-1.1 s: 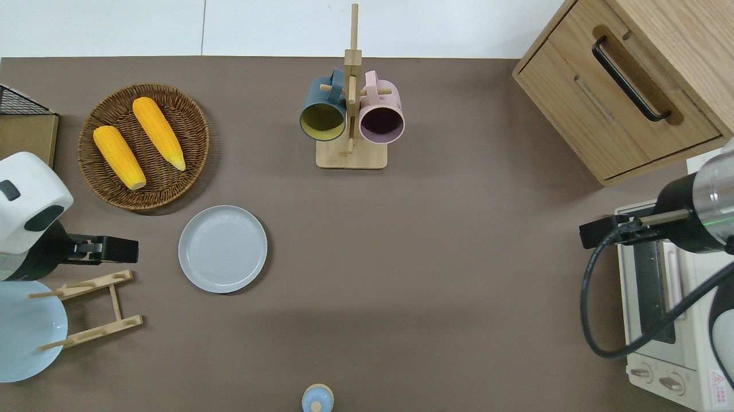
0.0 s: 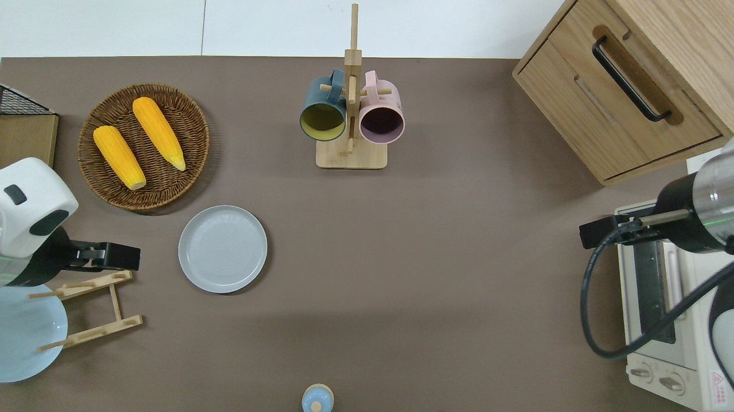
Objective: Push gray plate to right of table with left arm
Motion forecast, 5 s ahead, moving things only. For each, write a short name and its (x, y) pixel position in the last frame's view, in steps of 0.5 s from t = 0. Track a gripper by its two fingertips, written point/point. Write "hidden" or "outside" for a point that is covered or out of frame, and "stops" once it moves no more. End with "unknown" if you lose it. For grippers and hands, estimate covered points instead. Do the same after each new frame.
gray plate: (222, 248) (222, 248) (222, 248) (222, 248) (222, 248) (222, 248) (222, 248) (222, 248) (224, 250) (238, 253) (279, 261)
robot's left gripper: (136, 263)/(73, 263) (138, 265)/(76, 265) (145, 266)/(86, 266) (164, 250)/(109, 254) (181, 243)/(132, 247) (194, 251)/(149, 255) (200, 262)/(158, 267) (207, 265)/(168, 270) (195, 264)/(183, 266) (193, 262)/(189, 263) (246, 267)/(244, 267)

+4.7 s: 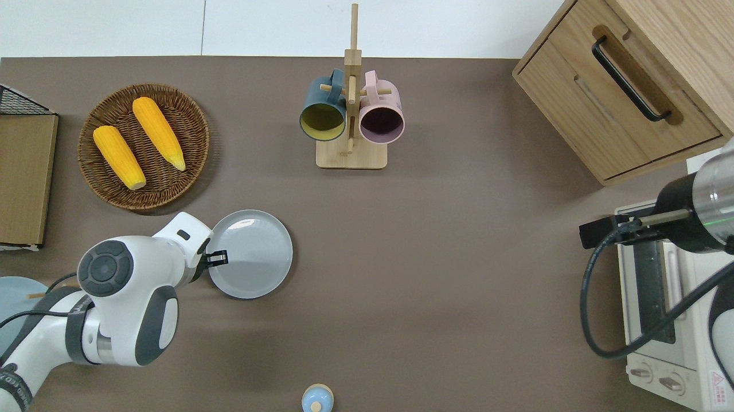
gray plate: (248, 254) (307, 268) (362, 279) (393, 279) (424, 278) (445, 278) stops
robot's left gripper: (211, 262)/(210, 262) (281, 278)/(279, 279) (330, 299)/(328, 300) (383, 303)/(381, 304) (413, 302)/(412, 303) (417, 298)/(400, 310) (412, 282)/(373, 298) (342, 249)/(294, 261) (231, 207)/(175, 216) (133, 207)/(75, 207) (136, 215)/(79, 212)

